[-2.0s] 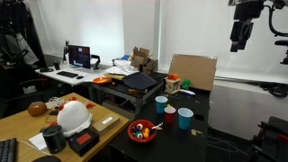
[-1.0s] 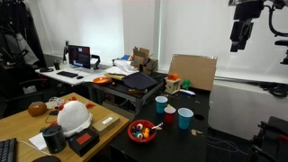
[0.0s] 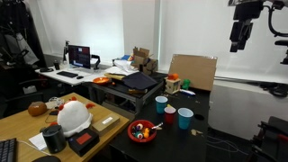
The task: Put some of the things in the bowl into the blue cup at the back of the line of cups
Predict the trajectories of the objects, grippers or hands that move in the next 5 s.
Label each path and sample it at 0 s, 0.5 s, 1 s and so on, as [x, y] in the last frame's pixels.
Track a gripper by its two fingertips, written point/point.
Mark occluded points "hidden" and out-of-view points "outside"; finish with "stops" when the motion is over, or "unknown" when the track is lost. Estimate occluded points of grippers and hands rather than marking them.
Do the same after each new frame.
gripper: [239, 50]/[233, 52] [217, 61]/[210, 64] [195, 75]/[185, 78] [176, 84]/[164, 88] [162, 100]/[149, 104] [152, 115]/[138, 118] [149, 120]/[135, 122] [144, 122]/[131, 123] [140, 123]/[136, 123] [143, 127]/[135, 127] [146, 124]/[132, 125]

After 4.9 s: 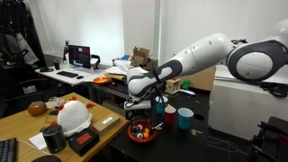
purple eyeball toy: [140, 127] [140, 127] [140, 127] [140, 127] [140, 127] [139, 127] [139, 128] [139, 127] [139, 124] [137, 116] [135, 99]
gripper: [146, 124]/[132, 125] [147, 123]/[133, 124] [148, 123]/[134, 124] [146, 121]/[133, 122] [146, 122]/[133, 122] [144, 123]/[131, 123] [145, 126]/[131, 124] [143, 129]/[134, 128] [142, 126]/[136, 126] [140, 119]/[133, 118] [138, 102]/[132, 100]

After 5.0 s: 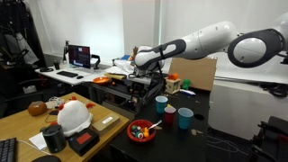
purple eyeball toy: [135, 99] [146, 89] [155, 91] [162, 96] [163, 97] [163, 96] [162, 97] [160, 96] [161, 101] hidden hidden
gripper: [138, 102]/[132, 100] [149, 89]/[143, 88] [160, 90]/[155, 89] [168, 96]/[162, 94] [169, 97]/[164, 96] [169, 96]/[164, 94] [168, 96]/[163, 95] [166, 96]/[161, 95] [167, 96]/[161, 94] [168, 95]/[157, 93] [164, 94]/[153, 91]

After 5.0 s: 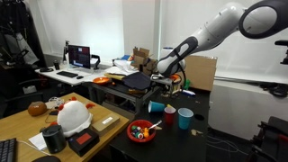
gripper: [164, 94]/[153, 91] [162, 100]/[151, 99] [161, 100]/[149, 99] [159, 102]/[148, 102] [159, 102]/[148, 103] [160, 103]/[149, 105] [161, 101]/[150, 104] [163, 101]/[153, 104] [163, 101]/[153, 104] [162, 102]/[152, 104] [159, 99]/[148, 101]

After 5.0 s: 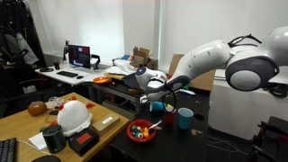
blue plastic cup: [158, 106] [158, 106] [158, 106] [158, 106] [158, 107] [160, 106] [158, 106] [152, 105] [146, 98] [148, 97] [153, 98]
gripper: [159, 99]/[148, 101] [160, 99]/[149, 101] [161, 99]/[151, 101] [162, 102]/[152, 103] [162, 102]/[153, 104] [160, 103]/[157, 104] [157, 104]/[157, 104] [152, 102]/[151, 103] [149, 93]/[148, 93] [153, 93]/[152, 93] [157, 93]/[156, 93]

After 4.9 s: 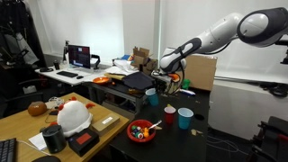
blue plastic cup: [152, 97] [155, 103] [157, 106] [155, 103] [153, 102] [153, 103] [152, 104] [153, 105] stops
gripper: [157, 93]/[156, 93] [160, 100]/[160, 100] [164, 103]/[164, 103] [161, 101]/[161, 100] [159, 98]/[158, 98] [157, 98]/[156, 98] [157, 101]/[157, 100] [159, 103]/[158, 102] [161, 101]/[154, 97] [164, 98]/[153, 93] [163, 105]/[150, 102]

